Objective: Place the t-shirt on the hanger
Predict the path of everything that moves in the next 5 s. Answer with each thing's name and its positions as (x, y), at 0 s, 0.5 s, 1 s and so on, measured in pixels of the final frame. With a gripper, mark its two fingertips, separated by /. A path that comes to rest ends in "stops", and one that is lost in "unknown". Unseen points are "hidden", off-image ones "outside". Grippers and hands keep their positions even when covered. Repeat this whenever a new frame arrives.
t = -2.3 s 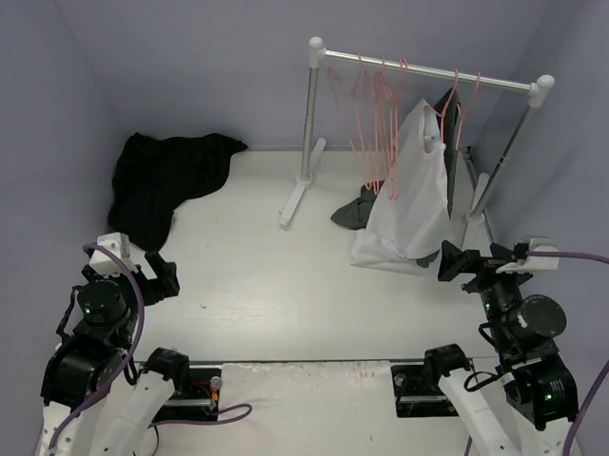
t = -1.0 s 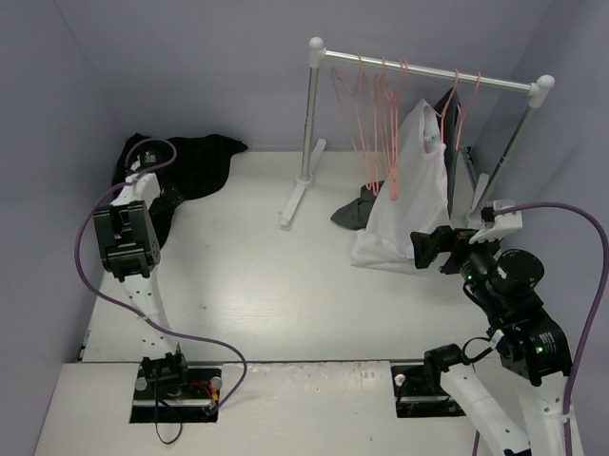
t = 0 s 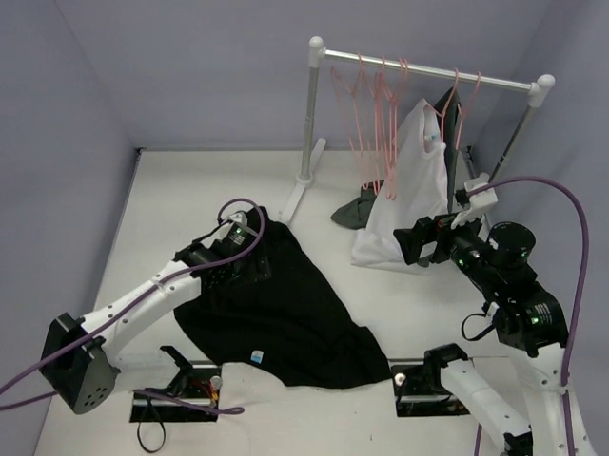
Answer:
black t-shirt: (277, 310) (275, 304) (270, 286) (266, 273) (264, 270) (263, 268) (263, 266) (249, 241) (230, 207) (219, 184) (241, 202)
robot's left gripper: (244, 278)/(266, 272) (228, 287)/(249, 281) (253, 253)/(272, 248) (233, 212)/(253, 205) (181, 263)/(203, 251) (184, 293)/(206, 281) (201, 285)/(201, 285) (174, 158)/(174, 158) (138, 87)/(138, 87) (174, 63)/(174, 63) (167, 94)/(167, 94)
robot's right gripper: (395, 231)/(431, 217) (346, 255)/(370, 235) (303, 291)/(323, 269) (283, 312)/(299, 291) (258, 347)/(267, 325) (255, 347)/(262, 329) (264, 331)/(264, 330) (267, 234)/(267, 234) (279, 187)/(279, 187) (299, 119)/(299, 119) (294, 144)/(294, 144)

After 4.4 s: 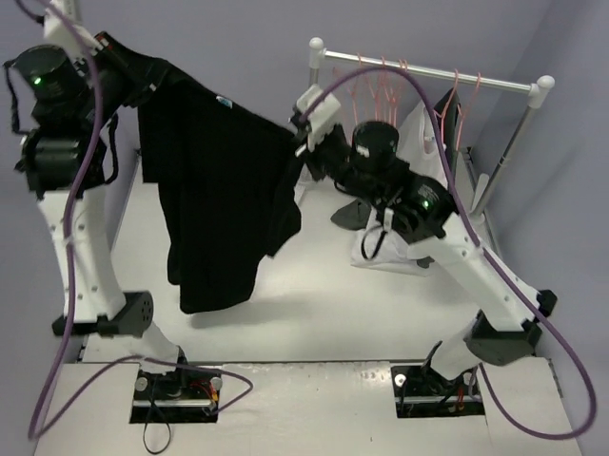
black t-shirt: (215, 180) (236, 199) (255, 219) (255, 240) (256, 245) (256, 248) (256, 248) (256, 248) (256, 248) (256, 248) (260, 244)
pink hanger: (358, 123) (358, 123) (358, 123) (358, 123) (358, 123) (358, 123) (358, 123) (358, 122) (366, 118) (370, 134) (355, 186)
robot's left gripper: (163, 64)/(163, 64) (172, 76)/(172, 76) (209, 244)/(209, 244) (211, 274)/(216, 271) (185, 243)/(208, 236) (175, 251)/(203, 247) (174, 252)/(202, 248) (175, 253)/(203, 249) (176, 254)/(204, 249) (190, 263)/(217, 260) (220, 268)/(245, 264)
robot's right gripper: (292, 139)/(292, 139) (293, 121)/(293, 121) (300, 271)/(300, 271) (296, 305)/(302, 295) (304, 199)/(325, 184) (346, 139)/(365, 135) (345, 151)/(357, 149) (356, 154)/(356, 154) (364, 145)/(364, 145) (376, 163)/(376, 163) (371, 227)/(371, 227)

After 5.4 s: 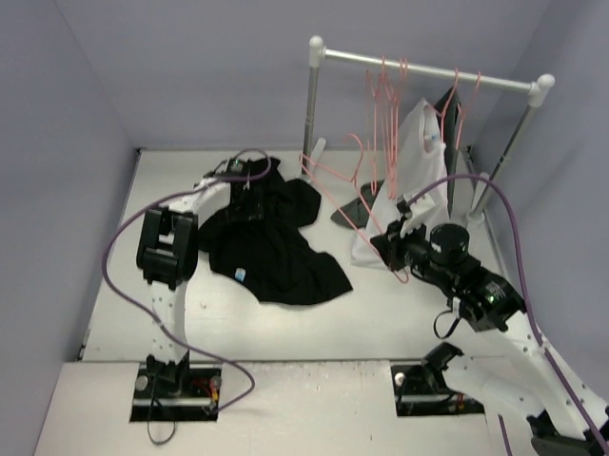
black t-shirt: (269, 237) (264, 235) (263, 235) (263, 235) (263, 235) (261, 235) (257, 235) stops
pink hanger: (352, 209) (348, 211) (343, 215) (344, 215) (340, 221) (320, 241) (283, 271) (275, 266) (271, 261) (269, 265) (265, 265)
robot's left gripper: (238, 227)/(260, 224) (209, 239)/(234, 239) (195, 268)/(215, 268) (198, 264)/(215, 265) (209, 261)/(209, 261) (210, 241)/(210, 241) (211, 242)/(211, 242) (210, 251)/(210, 251) (205, 247)/(205, 247) stops
robot's right gripper: (371, 240)/(371, 240) (367, 242)/(367, 242) (366, 248)/(366, 248) (368, 250)/(368, 250) (365, 253)/(365, 253) (347, 270)/(347, 270) (312, 299)/(312, 299) (303, 289)/(303, 289) (301, 285)/(301, 285) (295, 291)/(295, 291) (294, 288)/(294, 288)

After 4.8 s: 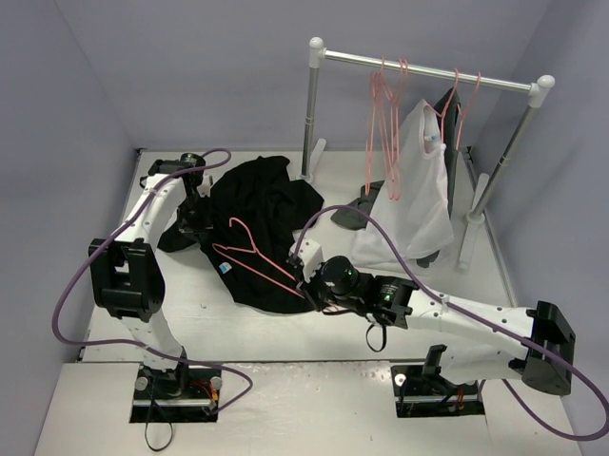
black t-shirt: (253, 236) (253, 236) (250, 235) (245, 230) (244, 221) (250, 222) (251, 226) (253, 223) (254, 214) (253, 203) (236, 187)
pink hanger: (267, 267) (261, 263) (252, 252) (245, 229) (259, 213) (277, 210) (282, 206) (276, 195) (281, 188) (280, 179) (274, 156)
robot's left gripper: (206, 244)/(206, 244) (204, 241)/(204, 241) (199, 237)/(199, 237) (203, 201)/(203, 201) (221, 183)/(221, 183) (240, 195)/(240, 195) (243, 176)/(243, 176) (251, 182)/(251, 182) (247, 165)/(247, 165) (263, 163)/(263, 163) (279, 144)/(279, 144)
robot's right gripper: (296, 290)/(296, 290) (290, 283)/(290, 283) (288, 273)/(288, 273) (280, 261)/(280, 261) (284, 247)/(284, 247) (310, 241)/(310, 241) (311, 237)/(311, 237) (300, 229)/(300, 229) (309, 219)/(309, 219) (310, 214)/(310, 214) (300, 189)/(300, 189)

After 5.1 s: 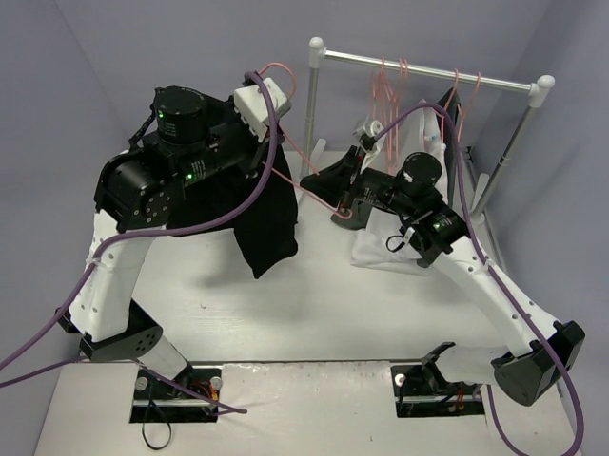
black t-shirt: (229, 182) (233, 180) (257, 182) (268, 193) (266, 194) (266, 198) (260, 211) (245, 226) (254, 227) (267, 228) (267, 229)
pink hanger: (272, 148) (280, 149) (292, 158) (293, 166) (291, 169) (286, 174) (273, 186) (258, 190) (258, 181) (266, 174) (266, 176)
robot's left gripper: (284, 139)/(284, 139) (282, 142)/(296, 161) (234, 128)/(253, 147) (252, 129)/(266, 150) (251, 125)/(265, 148) (262, 132)/(273, 156) (269, 168)/(270, 169) (249, 184)/(249, 184) (256, 168)/(256, 168) (258, 170)/(258, 170) (263, 172)/(263, 172)
robot's right gripper: (299, 182)/(299, 182) (307, 182)/(307, 182) (316, 188)/(316, 188) (314, 197)/(314, 197) (313, 201)/(313, 201) (312, 205)/(312, 205) (309, 214)/(309, 214) (316, 204)/(326, 194) (309, 216)/(324, 215) (282, 219)/(300, 220) (274, 222)/(291, 224)

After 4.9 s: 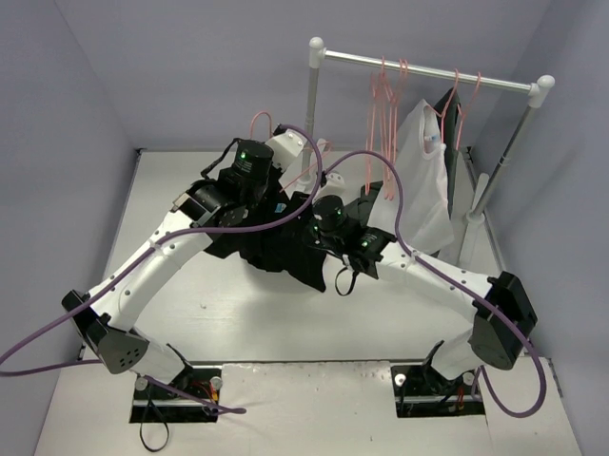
black t-shirt: (267, 228) (267, 231) (265, 234) (261, 236) (270, 243) (280, 233) (279, 230) (280, 238) stops
pink hanger: (266, 175) (266, 178) (258, 190) (245, 206) (250, 220) (263, 210) (268, 207) (269, 217) (264, 223) stops
robot's left gripper: (260, 171)/(260, 171) (262, 175)/(262, 175) (252, 184)/(252, 184) (235, 201)/(235, 201) (238, 220)/(238, 220) (257, 207)/(257, 207) (274, 205)/(274, 205) (274, 216)/(274, 216) (271, 222)/(271, 222) stops
robot's right gripper: (276, 220)/(293, 222) (273, 228)/(290, 230) (301, 230)/(318, 233) (328, 218)/(333, 219) (338, 211)/(338, 211) (340, 194)/(340, 194) (334, 187)/(334, 187) (313, 193)/(313, 193) (308, 198)/(316, 196) (311, 196)/(327, 189) (331, 194)/(348, 181)

